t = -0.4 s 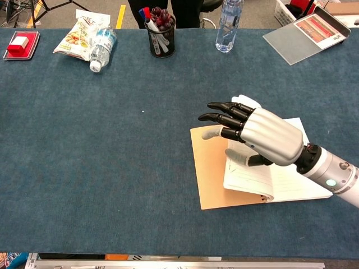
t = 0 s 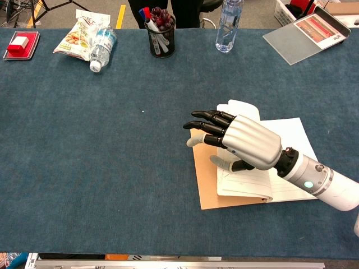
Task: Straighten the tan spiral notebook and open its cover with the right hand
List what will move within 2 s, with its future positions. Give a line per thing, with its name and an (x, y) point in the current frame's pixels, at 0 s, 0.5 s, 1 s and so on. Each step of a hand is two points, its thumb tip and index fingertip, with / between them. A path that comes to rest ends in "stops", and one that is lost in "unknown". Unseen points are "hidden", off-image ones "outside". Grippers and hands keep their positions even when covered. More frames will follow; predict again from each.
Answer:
robot hand: (211, 157)/(188, 145) (210, 143)/(186, 127) (242, 104)/(218, 83) (305, 91)/(280, 67) outside

